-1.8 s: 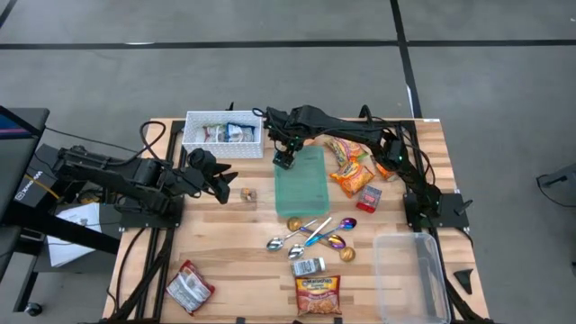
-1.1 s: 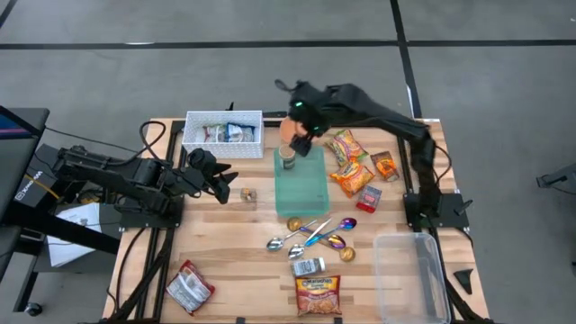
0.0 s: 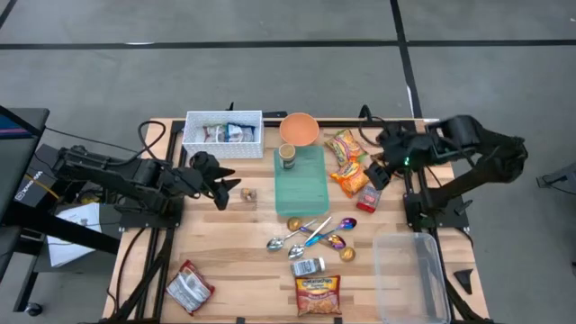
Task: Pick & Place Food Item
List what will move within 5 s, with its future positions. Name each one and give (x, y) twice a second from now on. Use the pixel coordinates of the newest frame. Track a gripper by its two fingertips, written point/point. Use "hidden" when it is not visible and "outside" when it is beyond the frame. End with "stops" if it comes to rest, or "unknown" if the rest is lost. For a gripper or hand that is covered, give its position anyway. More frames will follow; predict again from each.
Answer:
small glass spice jar: (248, 194) (248, 194) (248, 194) (248, 194) (248, 195) (248, 195) (249, 198) (256, 195) (259, 201) (260, 208) (263, 206)
robot's left gripper: (236, 171)/(241, 179) (254, 182)/(256, 194) (242, 193)/(242, 210) (243, 185)/(243, 202) (243, 187)/(243, 203) (249, 194)/(248, 209) (248, 197)/(249, 206) (263, 198)/(261, 206) (264, 201)/(259, 208) (267, 210)/(260, 217) (271, 210)/(264, 217)
robot's right gripper: (363, 171)/(377, 159) (375, 171)/(388, 158) (379, 169)/(391, 156) (378, 169)/(391, 157) (378, 166)/(391, 155) (376, 165)/(389, 154) (375, 165)/(388, 154) (351, 179)/(354, 157) (293, 192)/(290, 168) (272, 220)/(264, 197) (269, 217)/(263, 195)

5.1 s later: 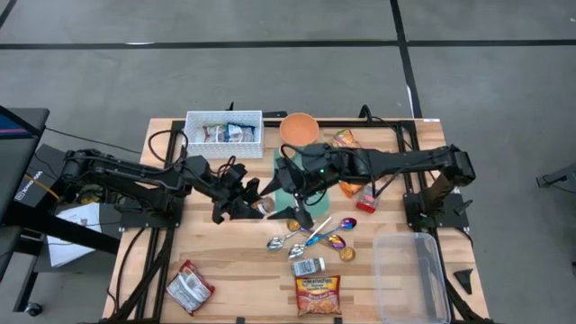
small glass spice jar: (264, 206) (264, 206) (264, 207) (268, 210) (296, 204) hidden hidden hidden hidden hidden hidden
robot's left gripper: (271, 210)/(264, 217) (271, 210)/(264, 217) (271, 211)/(264, 218) (272, 214)/(265, 223) (261, 228)/(256, 240) (264, 219)/(262, 231) (261, 220)/(260, 230) stops
robot's right gripper: (267, 218)/(261, 195) (266, 216)/(261, 197) (266, 214)/(262, 202) (269, 216)/(265, 204) (299, 213)/(297, 202) (309, 186)/(313, 178) (304, 171)/(310, 165) (301, 175)/(307, 169) (302, 167)/(308, 161) (302, 162)/(308, 156) (302, 163)/(307, 156)

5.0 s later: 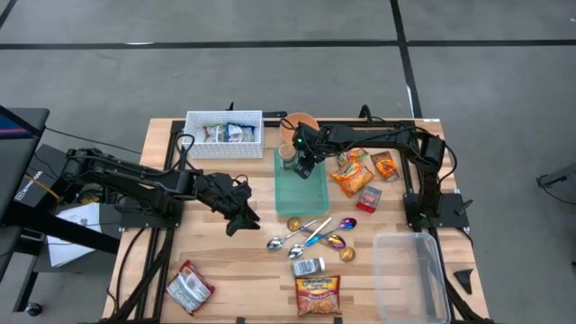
robot's left gripper: (259, 221)/(260, 229) (259, 221)/(260, 229) (258, 226)/(258, 234) (258, 227)/(258, 234) (258, 227)/(258, 234) (259, 225)/(258, 233) (256, 234)/(256, 242) (263, 255)/(269, 257) (269, 250)/(276, 251) (269, 245)/(274, 246) (270, 246)/(270, 246)
robot's right gripper: (302, 163)/(307, 156) (306, 166)/(311, 159) (303, 166)/(308, 159) (302, 164)/(311, 153) (303, 160)/(314, 149) (316, 155)/(328, 143) (330, 173)/(341, 160) (334, 194)/(345, 180) stops

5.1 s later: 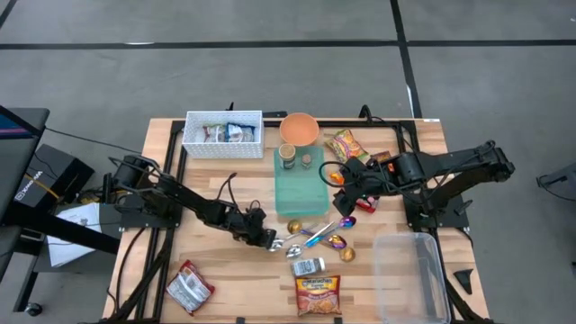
silver spoon: (290, 238) (284, 238) (284, 239) (286, 240) (294, 221) (304, 214) (309, 211) (312, 209) (316, 207) (339, 204) (373, 222)
robot's left gripper: (270, 246)/(270, 246) (262, 243)/(262, 243) (258, 242)/(258, 242) (260, 241)/(260, 241) (269, 217)/(269, 217) (283, 209)/(283, 209) (289, 204)/(289, 204) (289, 205)/(289, 205) (276, 203)/(278, 210) (257, 192)/(261, 204) (249, 194)/(254, 203)
robot's right gripper: (334, 195)/(346, 181) (331, 192)/(344, 179) (331, 192)/(344, 180) (329, 198)/(339, 183) (314, 212)/(320, 198) (311, 217)/(316, 202) (312, 217)/(317, 202) (315, 213)/(315, 213) (319, 212)/(319, 212) (342, 208)/(342, 208) (382, 225)/(382, 225)

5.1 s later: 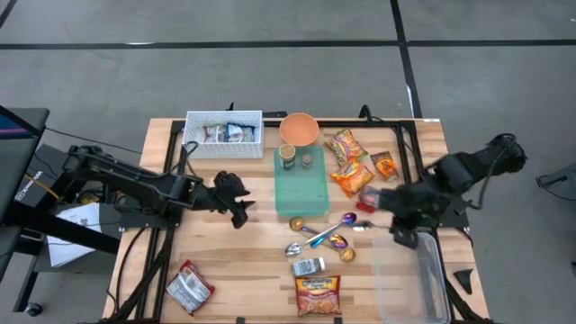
silver spoon: (380, 227) (411, 265) (418, 279) (408, 281) (408, 284) (406, 282) (398, 285) stops
robot's left gripper: (250, 193)/(255, 202) (250, 184)/(253, 190) (253, 183)/(255, 187) (252, 183)/(255, 187) (252, 183)/(255, 187) (252, 183)/(255, 188) (253, 183)/(255, 188) (254, 187)/(256, 191) (241, 234)/(238, 245) (208, 260)/(198, 272) (186, 282)/(175, 292)
robot's right gripper: (391, 233)/(391, 233) (428, 268)/(428, 267) (434, 271)/(434, 271) (419, 274)/(419, 274) (418, 279)/(418, 279) (418, 282)/(416, 280) (418, 282)/(416, 280) (418, 282)/(416, 280) (416, 281)/(414, 280) (410, 278)/(408, 276) (375, 263)/(374, 261)

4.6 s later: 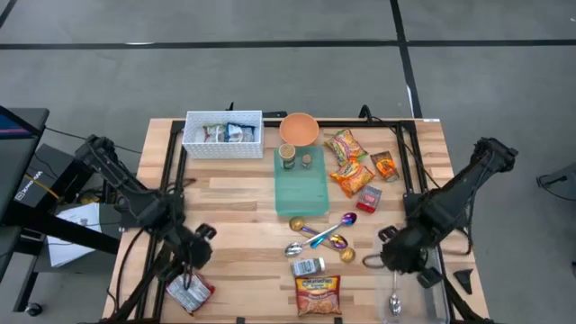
red and white snack bag: (190, 288) (190, 288) (190, 288) (190, 288) (202, 277) (222, 237) (233, 172) (243, 108) (234, 115) (212, 126) (208, 129)
robot's left gripper: (202, 264)/(191, 276) (186, 283)/(176, 292) (195, 288)/(185, 298) (190, 291)/(186, 296) (201, 286)/(201, 286) (236, 237)/(236, 237) (257, 174)/(257, 174) (242, 104)/(242, 104) (235, 105)/(235, 105) (210, 117)/(210, 117) (206, 123)/(206, 123)
robot's right gripper: (401, 276)/(400, 274) (373, 261)/(371, 259) (372, 260)/(371, 258) (372, 261)/(371, 259) (370, 263)/(368, 261) (359, 244)/(359, 242) (351, 210)/(351, 208) (348, 198)/(349, 197) stops

